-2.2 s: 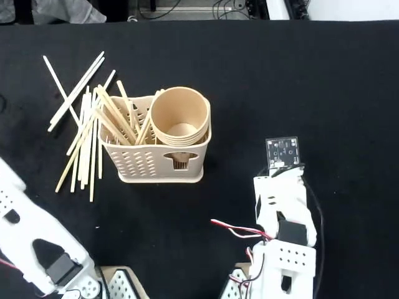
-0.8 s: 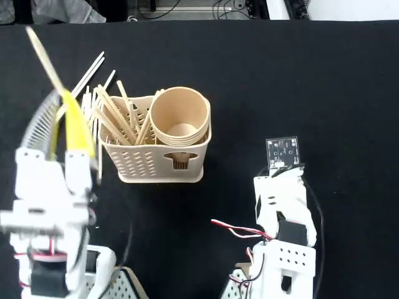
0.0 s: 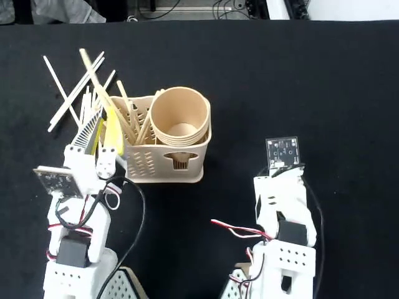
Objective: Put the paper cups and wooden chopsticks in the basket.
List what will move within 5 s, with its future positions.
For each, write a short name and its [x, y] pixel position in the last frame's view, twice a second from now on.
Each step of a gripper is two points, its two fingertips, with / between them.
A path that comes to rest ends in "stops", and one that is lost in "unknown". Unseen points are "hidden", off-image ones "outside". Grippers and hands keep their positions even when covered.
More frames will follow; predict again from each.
wooden chopstick: [104, 95] [116, 133] [116, 133] [116, 133] [116, 133] [116, 133] [116, 133] [116, 133] [116, 138] stops
wooden chopstick: [91, 113] [91, 113] [91, 113] [91, 113] [91, 113] hidden hidden hidden hidden [56, 88] [23, 83]
wooden chopstick: [84, 135] [84, 135] [84, 135] [84, 135] [84, 135] hidden hidden hidden hidden [59, 112] [38, 95]
wooden chopstick: [94, 153] [94, 153] [94, 153] [94, 153] [94, 153] hidden hidden hidden hidden [74, 137] [80, 135]
wooden chopstick: [77, 149] [77, 149] [77, 149] [77, 149] [77, 149] hidden hidden hidden hidden [62, 128] [67, 151]
wooden chopstick: [79, 143] [79, 143] [79, 143] [79, 143] [79, 143] hidden hidden hidden hidden [61, 123] [73, 132]
wooden chopstick: [87, 141] [87, 141] [87, 141] [87, 141] [87, 141] hidden hidden hidden hidden [61, 117] [66, 124]
left gripper: [103, 107]/[110, 107] [55, 119]/[76, 114] [34, 106]/[60, 101] [34, 104]/[60, 98] [55, 109]/[80, 103] [68, 117]/[89, 112] [71, 123]/[87, 120] [70, 121]/[78, 120] [62, 108]/[69, 106] [53, 95]/[60, 93] [26, 80]/[34, 74]

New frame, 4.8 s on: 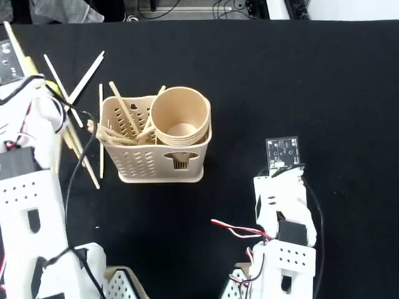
wooden chopstick: [79, 87] [79, 87] [79, 87] [79, 87] [79, 87] [79, 87] [79, 87] [79, 87] [79, 87] [77, 88] [65, 91]
wooden chopstick: [76, 94] [76, 94] [76, 94] [76, 94] [76, 94] [76, 94] [76, 94] [76, 94] [77, 94] [76, 95] [66, 98]
wooden chopstick: [32, 78] [10, 92] [6, 100] [45, 74] [80, 58] [101, 55] [104, 74] [109, 58] [110, 54] stops
wooden chopstick: [51, 105] [19, 80] [15, 77] [60, 76] [95, 73] [115, 76] [116, 111] [116, 122] stops
wooden chopstick: [74, 134] [90, 137] [94, 137] stops
wooden chopstick: [57, 143] [81, 162] [91, 167] stops
wooden chopstick: [59, 116] [94, 157] [107, 161] stops
wooden chopstick: [55, 111] [83, 143] [93, 136] hidden hidden hidden hidden [98, 149] [100, 151] stops
left gripper: [39, 86]/[47, 83] [6, 70]/[13, 62] [4, 78]/[15, 67] [52, 78]/[68, 70] [86, 69]/[101, 64] [105, 70]/[119, 67] [106, 88]/[131, 86] [36, 87]/[66, 77] [26, 91]/[54, 81] [34, 96]/[58, 89] [37, 99]/[55, 94]

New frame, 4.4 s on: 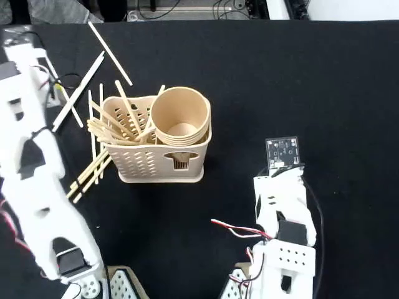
wooden chopstick: [64, 91] [59, 93] [55, 95] [51, 97] stops
wooden chopstick: [79, 87] [68, 91] [56, 94] [45, 98] [28, 94] [11, 91] [24, 80] [67, 57] [95, 62] [112, 117] [116, 116]
wooden chopstick: [78, 94] [68, 97] [58, 101] [47, 104] [30, 101] [13, 97] [27, 84] [72, 64] [102, 71] [120, 121] [124, 123]
wooden chopstick: [116, 122] [116, 122] [116, 122] [116, 122] [116, 122] [116, 122] [116, 122] [116, 122] [116, 122] [116, 128] [117, 135]
left gripper: [34, 95]/[59, 88] [36, 98]/[55, 93] [39, 102]/[52, 98] [41, 105]/[48, 103] [28, 109]/[35, 108] [15, 114]/[22, 112] [36, 105]/[45, 103] [86, 93]/[95, 93] [113, 108]/[123, 108] [108, 111]/[127, 110] [43, 123]/[65, 115]

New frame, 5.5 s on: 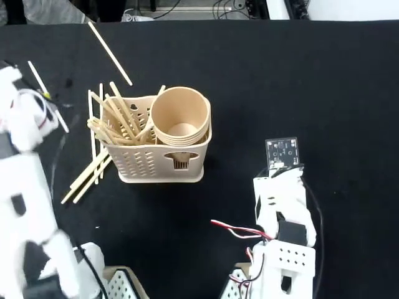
wooden chopstick: [49, 97] [49, 97] [49, 97] hidden hidden hidden hidden [32, 112] [31, 101] [63, 108] [95, 115]
left gripper: [22, 102]/[47, 94] [30, 105]/[53, 98] [38, 110]/[59, 103] [40, 114]/[52, 110] [42, 117]/[48, 114] [33, 140]/[39, 138] [32, 149]/[38, 148] [38, 133]/[44, 132] [38, 122]/[46, 121] [61, 117]/[74, 115] [84, 111]/[101, 108]

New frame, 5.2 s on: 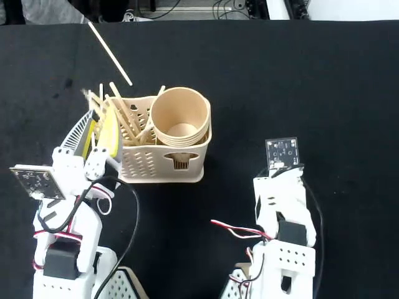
wooden chopstick: [107, 118] [116, 127] [125, 136] [132, 143] [131, 141] [130, 138] [130, 139] [130, 141] stops
wooden chopstick: [102, 131] [102, 131] [102, 131] [102, 131] [102, 131] [96, 132] [83, 122] [74, 96] [59, 82] [36, 86] [53, 85]
wooden chopstick: [94, 137] [94, 137] [94, 137] [94, 137] [94, 137] [90, 138] [80, 129] [72, 104] [57, 91] [33, 97] [57, 91]
wooden chopstick: [92, 167] [92, 167] [92, 167] [92, 167] [92, 167] [92, 166] [89, 166] [86, 166] stops
left gripper: [94, 109]/[112, 106] [80, 108]/[101, 104] [67, 107]/[89, 102] [59, 112]/[81, 108] [70, 131]/[88, 128] [77, 130]/[90, 128] [78, 119]/[85, 117] [69, 99]/[76, 98] [54, 85]/[61, 84] [29, 81]/[37, 79] [44, 83]/[57, 80]

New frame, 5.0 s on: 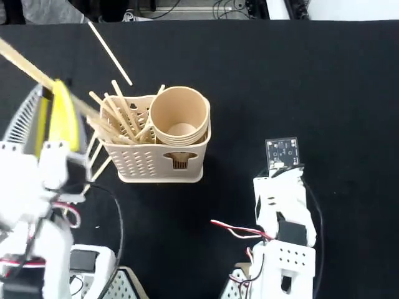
beige plastic basket: [155, 138] [155, 138] [155, 138] [155, 138] [155, 138] [155, 138] [155, 138] [188, 127] [220, 115] [224, 113] [224, 113]
stack of paper cups: [180, 118] [180, 118] [180, 118] [180, 118] [180, 118] [180, 118] [180, 118] [214, 111] [248, 103] [254, 98] [254, 97]
wooden chopstick: [115, 138] [115, 138] [115, 138] [115, 138] [115, 138] [115, 138] [115, 138] [148, 126] [181, 113] [189, 104] [189, 104]
wooden chopstick: [130, 143] [130, 143] [130, 143] [130, 143] [130, 143] [130, 143] [130, 143] [163, 131] [196, 120] [200, 111] [200, 111]
wooden chopstick: [115, 116] [115, 116] [115, 116] [115, 116] [115, 116] [115, 116] [115, 116] [149, 109] [183, 101] [190, 93] [190, 93]
wooden chopstick: [123, 122] [123, 122] [123, 122] [124, 122] [125, 121] [125, 121] [125, 121] [158, 110] [192, 98] [199, 87] [199, 87]
wooden chopstick: [117, 133] [117, 133] [117, 133] [117, 133] [117, 133] [117, 133] [117, 133] [149, 121] [182, 108] [190, 100] [190, 100]
wooden chopstick: [53, 85] [106, 87] [127, 121] [127, 126] [127, 127] [127, 127] [127, 127] [156, 119] [185, 111] [194, 98] [194, 98]
wooden chopstick: [57, 91] [106, 93] [123, 125] [124, 128] [125, 128] [125, 128] [125, 128] [153, 121] [182, 113] [191, 102] [191, 102]
left gripper: [44, 83]/[57, 80] [100, 88]/[113, 88] [93, 98]/[121, 97] [23, 124]/[49, 118] [9, 159]/[33, 149] [19, 171]/[40, 161] [19, 172]/[41, 162] [30, 160]/[52, 153] [40, 148]/[64, 143] [77, 136]/[100, 138] [97, 141]/[119, 147]
right gripper: [274, 181]/[282, 181] [274, 181]/[282, 181] [274, 181]/[282, 181] [277, 176]/[285, 176] [282, 136]/[292, 137] [228, 92]/[261, 87] [196, 107]/[221, 103] [232, 108]/[249, 107] [268, 108]/[278, 110] [268, 103]/[280, 105] [269, 95]/[292, 98]

